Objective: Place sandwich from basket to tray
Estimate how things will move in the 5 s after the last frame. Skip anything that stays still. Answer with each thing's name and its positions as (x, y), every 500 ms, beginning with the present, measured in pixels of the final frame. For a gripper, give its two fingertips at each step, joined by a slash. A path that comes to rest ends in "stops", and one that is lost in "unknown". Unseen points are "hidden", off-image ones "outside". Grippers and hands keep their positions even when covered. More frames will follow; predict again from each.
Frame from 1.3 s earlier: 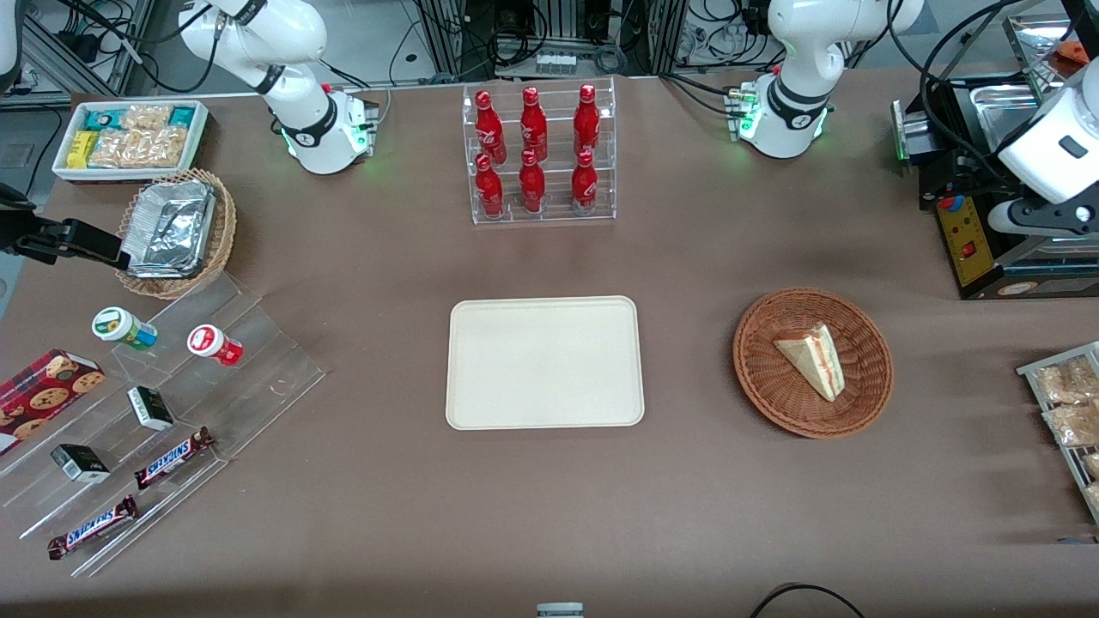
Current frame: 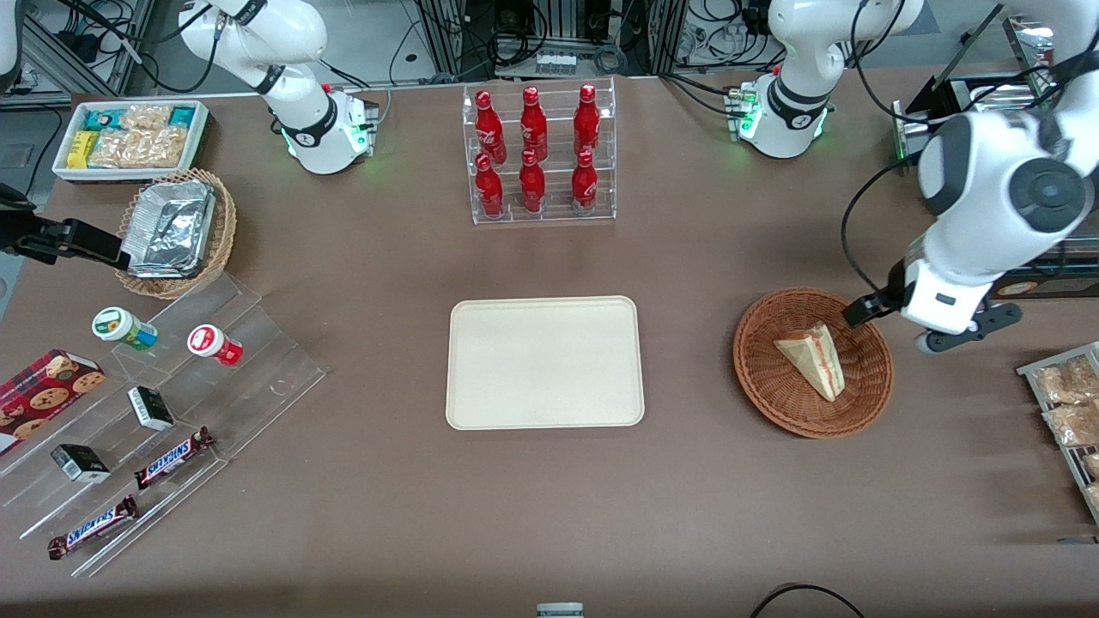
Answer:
triangular sandwich: (814, 359) (814, 359) (814, 359) (814, 359) (813, 360) (829, 353) (797, 352) (689, 354) (578, 360) (540, 362) (539, 354)
gripper: (852, 323)/(902, 302) (824, 348)/(860, 321) (799, 363)/(830, 336) (795, 362)/(826, 336) (802, 357)/(817, 344) (821, 348)/(826, 344) (795, 332)/(801, 329) (667, 316)/(673, 315) (553, 336)/(559, 336) (529, 348)/(534, 348) (528, 336)/(533, 337)

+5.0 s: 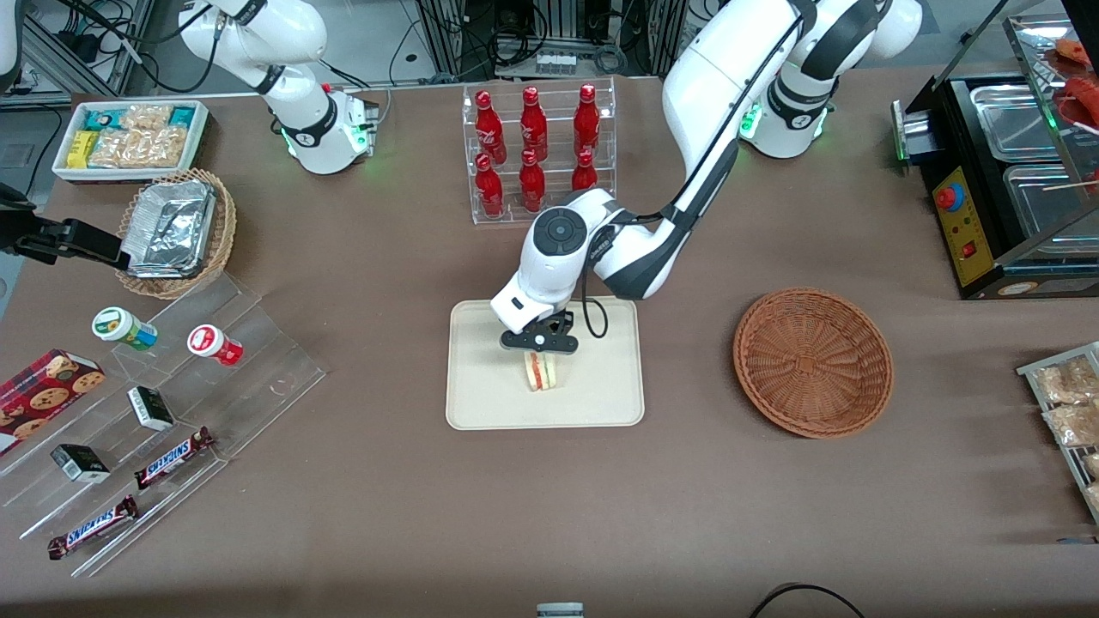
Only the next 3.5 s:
gripper: (528, 336)/(533, 336) (519, 334)/(546, 336) (513, 333)/(548, 336) (537, 326)/(585, 326) (634, 305)/(694, 300) (750, 299)/(816, 297) (880, 280)/(953, 283) (914, 250)/(986, 256)

